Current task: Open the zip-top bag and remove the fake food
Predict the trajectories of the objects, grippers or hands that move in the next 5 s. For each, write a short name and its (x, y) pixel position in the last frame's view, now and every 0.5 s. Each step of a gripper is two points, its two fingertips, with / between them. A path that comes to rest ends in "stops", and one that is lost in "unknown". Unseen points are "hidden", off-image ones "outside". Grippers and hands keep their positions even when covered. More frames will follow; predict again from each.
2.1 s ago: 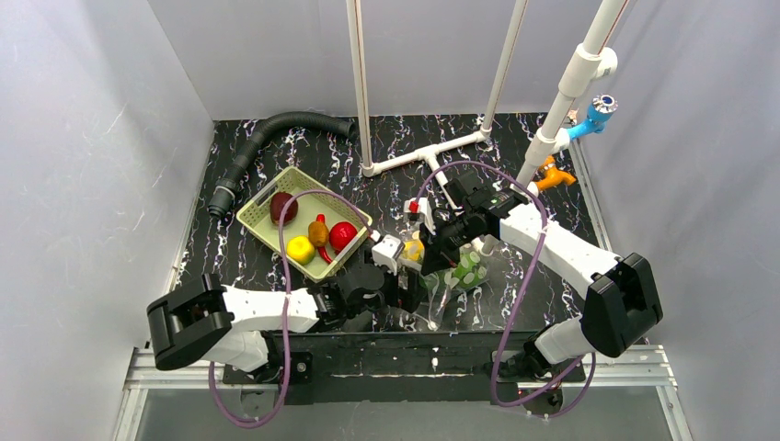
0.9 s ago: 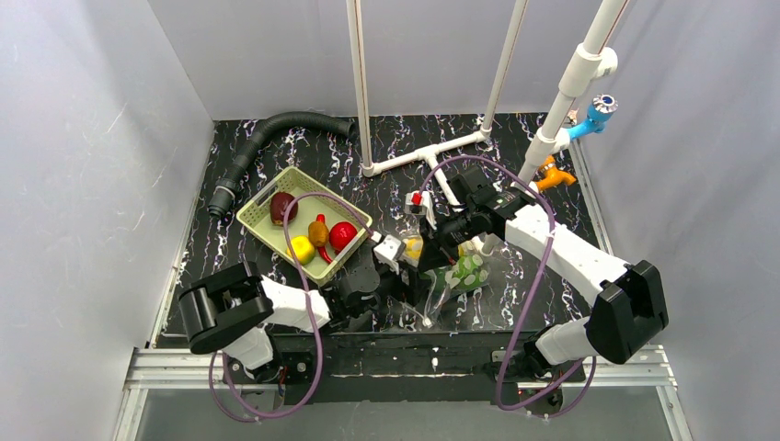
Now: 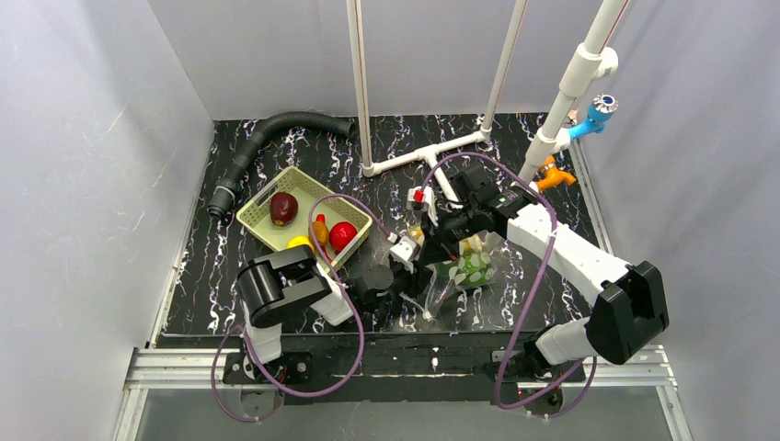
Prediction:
clear polka-dot zip-top bag: (446, 269) (446, 269) (445, 269) (443, 268) (441, 271) (438, 277) (436, 277) (433, 278) (433, 279) stops
green bell pepper: (446, 270) (445, 269) (444, 267) (439, 264) (436, 264) hidden (400, 270) (394, 281) (392, 287) (388, 294) (365, 283)
small green toy watermelon: (473, 269) (473, 269) (471, 269) (468, 270) (464, 275) (457, 286) stops
yellow toy bananas: (436, 244) (434, 242) (433, 242) (434, 242) (439, 246) (443, 254) (433, 249) (425, 252) stops
robot's left gripper: (429, 264)/(435, 269) (422, 264)/(431, 271) (416, 263)/(429, 274) (416, 260)/(435, 276) (419, 254)/(441, 273) (416, 259)/(433, 273) (405, 262)/(423, 276) (398, 271)/(415, 284) (397, 279)/(413, 292) (390, 281)/(406, 294) (366, 267)/(385, 277)
robot's right gripper: (418, 262)/(418, 262) (424, 263)/(425, 257) (439, 249)/(444, 238) (448, 233)/(450, 230) (431, 265)/(431, 263) (433, 259)/(434, 256) (434, 268)/(438, 243) (439, 299)/(433, 267) stops

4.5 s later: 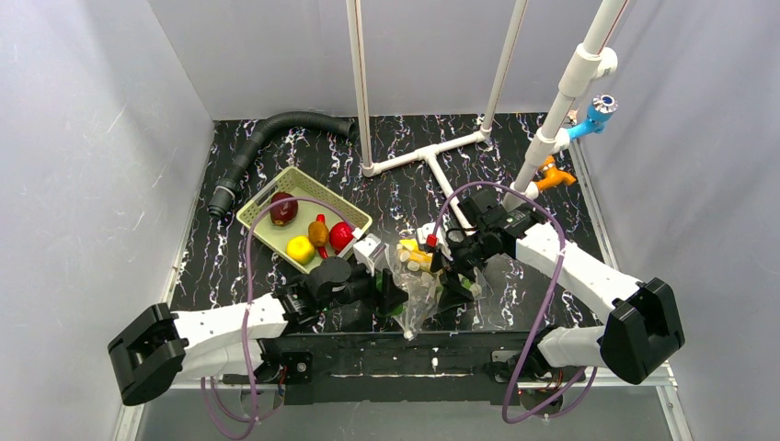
green bell pepper: (389, 295) (366, 284) (341, 271) (304, 251) (298, 244) (296, 239) (295, 234) (294, 229) (298, 222) stops
brown-orange oval fruit: (318, 233) hidden hidden (318, 233) (318, 233) (318, 232) (319, 232) (319, 232) (324, 226) (330, 219) (330, 219)
robot's left gripper: (393, 281)/(409, 294) (379, 279)/(396, 291) (330, 246)/(352, 249) (294, 235)/(317, 230) (289, 230)/(311, 223) (288, 230)/(310, 223) (289, 230)/(311, 222) (283, 216)/(314, 205) (279, 210)/(311, 199) (320, 251)/(343, 244) (362, 288)/(376, 287)
robot's right gripper: (438, 304)/(431, 272) (437, 303)/(431, 270) (438, 301)/(432, 268) (438, 301)/(432, 268) (438, 300)/(432, 268) (438, 300)/(432, 267) (438, 300)/(432, 268) (438, 301)/(432, 268) (438, 301)/(431, 268) (449, 293)/(446, 259) (468, 299)/(466, 265)

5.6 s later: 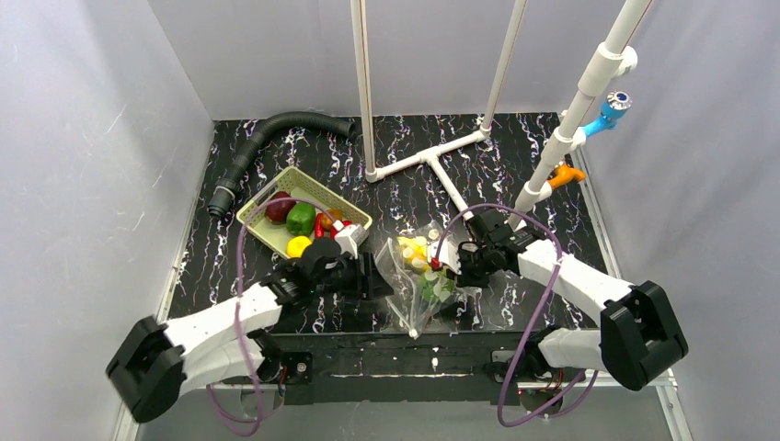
small green toy watermelon: (436, 287) (427, 284) (427, 284) (428, 284) (431, 285) (430, 284) (415, 283) (396, 281) (385, 278) (368, 277) (355, 276)
robot's left gripper: (380, 290)/(393, 291) (383, 290)/(396, 294) (393, 275)/(405, 286) (400, 278)/(418, 296) (418, 280)/(435, 303) (417, 281)/(431, 298) (403, 278)/(418, 298) (385, 281)/(402, 297) (369, 277)/(388, 289) (352, 279)/(372, 287) (340, 277)/(362, 283)

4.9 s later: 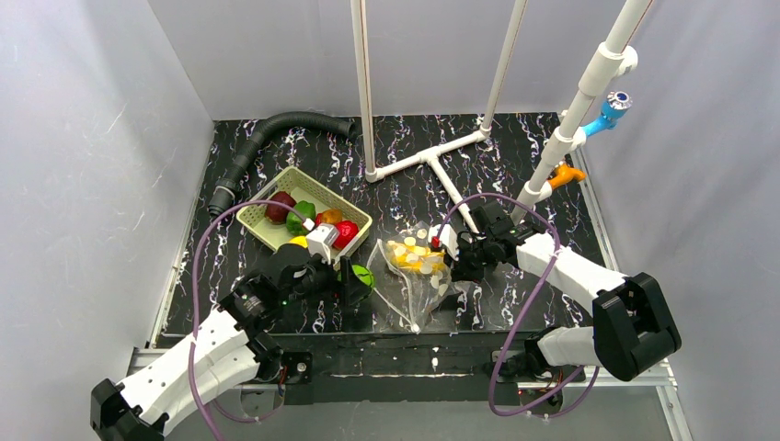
small green toy watermelon: (358, 278) (345, 268) (328, 253) (314, 243) (304, 236) (303, 231) (307, 227) (319, 229) stops
robot's left gripper: (347, 280)/(368, 287) (331, 271)/(355, 275) (315, 261)/(340, 261) (300, 249)/(325, 244) (293, 238)/(315, 228) (289, 226)/(311, 213) (293, 232)/(321, 215) (286, 228)/(316, 213) (299, 234)/(327, 224) (329, 254)/(353, 247) (341, 272)/(366, 268)

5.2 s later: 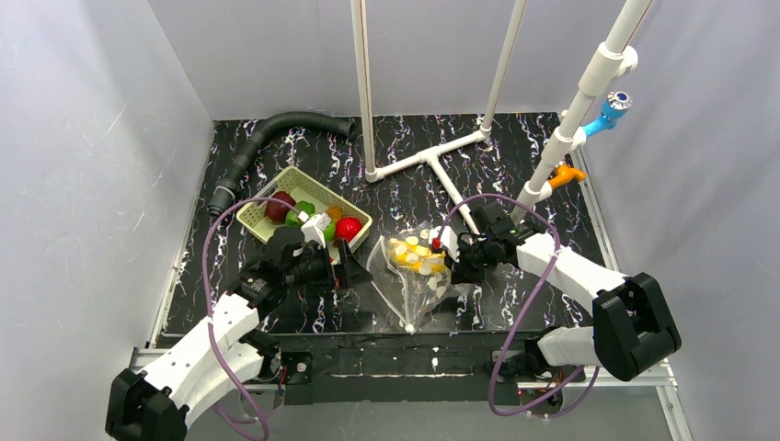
clear polka-dot zip-top bag: (416, 275) (416, 275) (417, 277) (418, 279) (418, 279) (418, 280) (418, 281) (412, 284) (402, 287) (403, 284) (406, 283)
yellow toy bananas: (417, 257) (417, 257) (417, 257) (418, 257) (418, 257) (420, 257) (421, 260) (420, 268) (421, 275) (424, 273) (425, 269)
robot's left gripper: (348, 278)/(373, 276) (353, 285)/(377, 283) (356, 286)/(380, 286) (364, 280)/(383, 283) (366, 284)/(374, 282) (377, 284)/(383, 281) (391, 282)/(401, 276) (398, 273)/(410, 264) stops
robot's right gripper: (451, 281)/(451, 281) (451, 281)/(451, 281) (450, 285)/(451, 284) (450, 289)/(449, 273) (444, 276)/(442, 255) (426, 252)/(428, 245) (424, 259)/(427, 251) (417, 271)/(419, 262) (416, 277)/(418, 269) (425, 265)/(428, 256) (430, 254)/(434, 248)

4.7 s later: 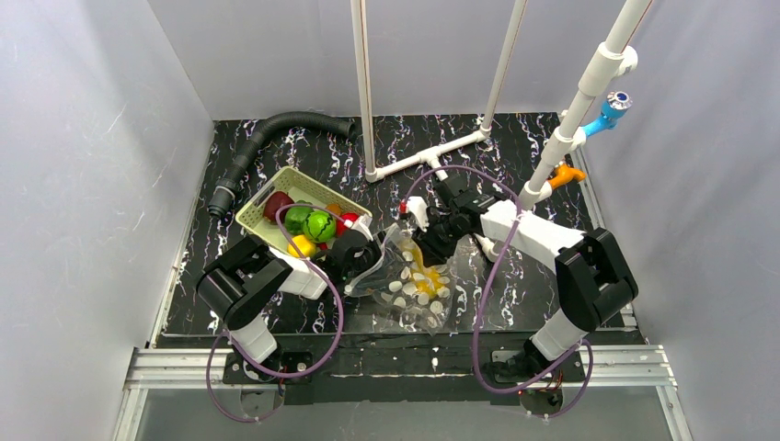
clear polka-dot zip-top bag: (405, 283) (407, 283) (407, 283) (407, 283) (407, 284) (408, 285) (404, 287) (393, 293) (380, 296) (381, 295) (395, 286)
yellow toy bananas: (425, 272) (424, 268) (424, 270) (424, 277) (427, 281) (429, 282) (422, 282) (405, 288) (395, 286) (396, 284) (383, 287)
robot's left gripper: (403, 271)/(415, 263) (404, 272)/(416, 265) (406, 274)/(418, 266) (408, 273)/(420, 265) (411, 273)/(426, 264) (416, 273)/(423, 269) (404, 278)/(411, 275) (384, 285)/(392, 285) (380, 277)/(387, 277) (379, 278)/(386, 278) (361, 280)/(368, 281)
robot's right gripper: (425, 264)/(429, 255) (429, 255)/(434, 248) (428, 259)/(432, 253) (424, 265)/(429, 259) (423, 268)/(427, 261) (423, 267)/(428, 261) (427, 270)/(437, 253) (426, 270)/(436, 248) (416, 280)/(425, 263) (423, 270)/(423, 270) (436, 255)/(436, 255)

